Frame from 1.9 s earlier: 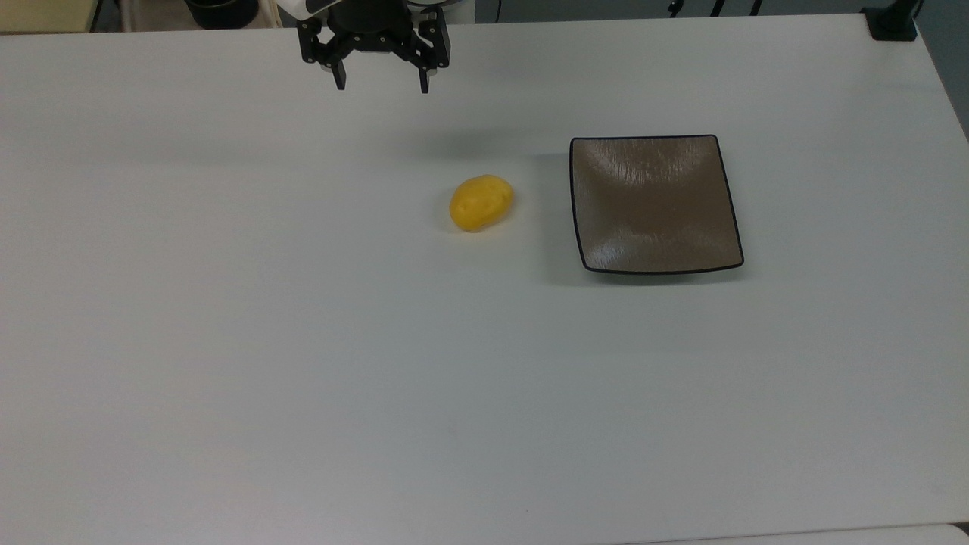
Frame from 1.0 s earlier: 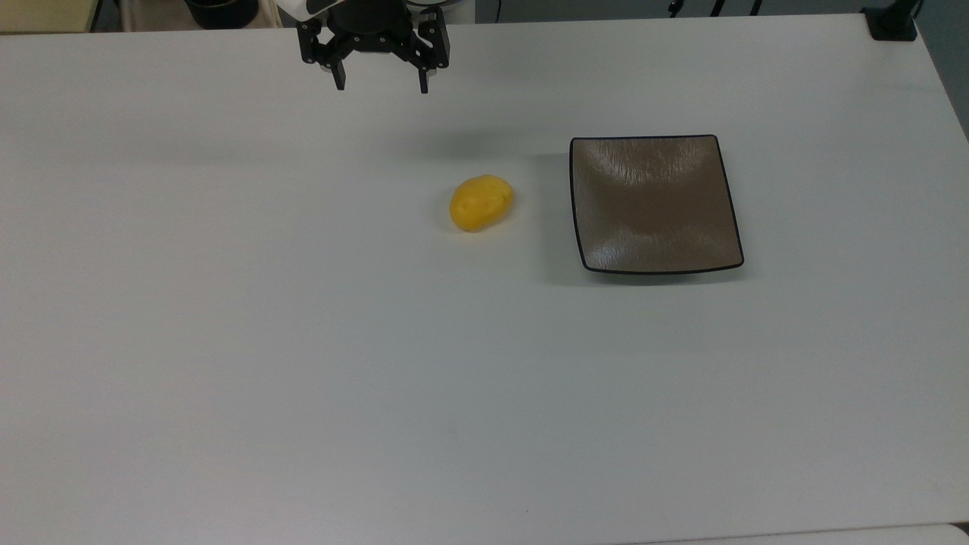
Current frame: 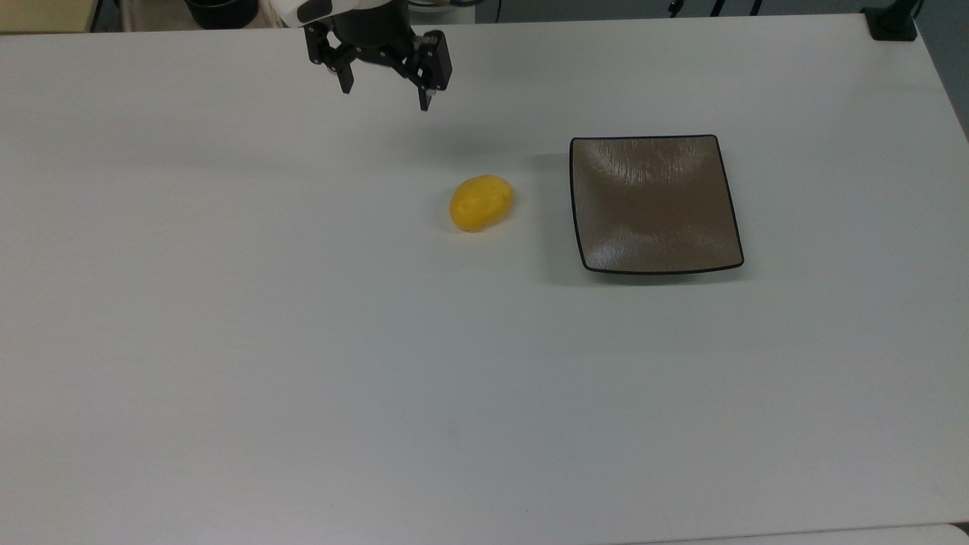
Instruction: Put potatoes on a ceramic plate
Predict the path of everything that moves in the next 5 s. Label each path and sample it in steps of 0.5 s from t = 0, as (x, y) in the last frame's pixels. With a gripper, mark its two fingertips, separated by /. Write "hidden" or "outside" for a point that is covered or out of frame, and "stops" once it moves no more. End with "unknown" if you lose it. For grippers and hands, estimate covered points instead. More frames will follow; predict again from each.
gripper: (352, 91)/(422, 106) (370, 109)/(433, 134) (398, 123)/(448, 157) (418, 151)/(461, 188) (430, 175)/(475, 212) (432, 188)/(477, 223) (440, 190)/(484, 224) (450, 192)/(496, 226) (458, 198)/(494, 225) (458, 200)/(492, 224) (446, 207)/(480, 232)

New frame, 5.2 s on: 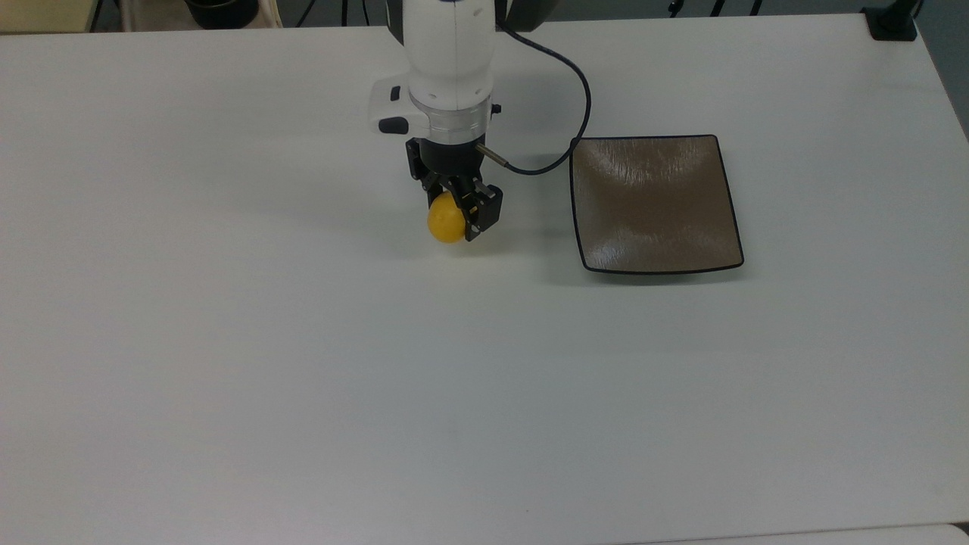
yellow potato: (457, 212) (504, 212) (586, 194) (626, 199) (686, 201) (637, 183) (660, 210) (652, 201) (639, 188) stops
gripper: (438, 212)/(471, 238) (484, 212)/(518, 238) (565, 195)/(605, 217) (585, 198)/(631, 220) (582, 198)/(633, 222) (559, 193)/(618, 220) (495, 156)/(560, 174) (445, 116)/(513, 119) (385, 93)/(459, 97) stops

